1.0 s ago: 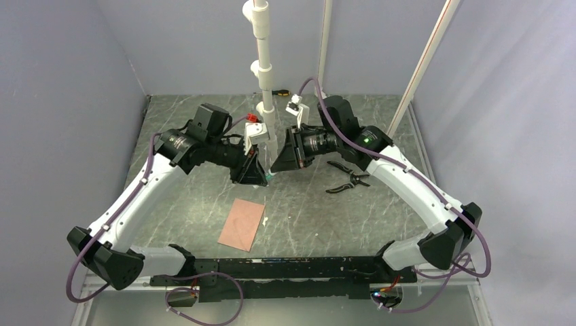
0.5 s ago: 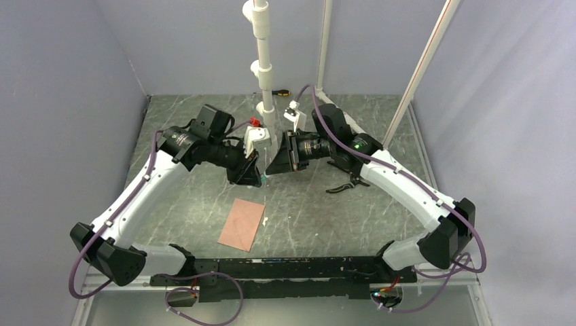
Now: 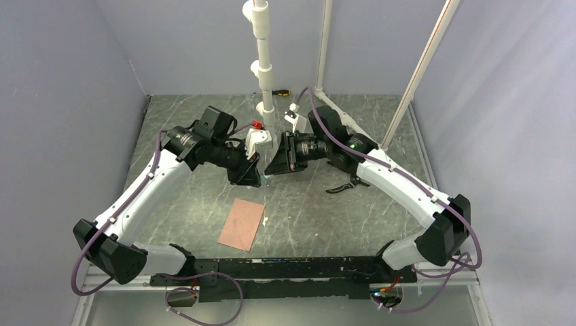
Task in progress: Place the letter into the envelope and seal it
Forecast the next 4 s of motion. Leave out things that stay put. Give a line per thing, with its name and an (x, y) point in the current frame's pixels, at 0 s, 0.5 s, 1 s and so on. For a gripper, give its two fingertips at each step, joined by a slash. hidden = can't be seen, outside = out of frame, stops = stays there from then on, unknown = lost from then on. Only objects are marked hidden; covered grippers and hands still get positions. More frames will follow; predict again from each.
green and white glue stick: (262, 180) (260, 171) (258, 167) (254, 186) (260, 191) stops
robot's left gripper: (261, 180)/(261, 182) (266, 166)/(267, 170) (256, 170)/(258, 171) (256, 186)/(259, 185) (262, 193)/(265, 192) (259, 197)/(270, 194) (245, 175)/(270, 168) (155, 163)/(184, 156) (99, 177)/(130, 170)
robot's right gripper: (265, 174)/(268, 175) (290, 158)/(304, 159) (306, 158)/(321, 160) (310, 164)/(325, 167) (309, 165)/(324, 168) (309, 169)/(325, 172) (312, 160)/(334, 164) (349, 142)/(379, 151) (394, 127)/(425, 140)

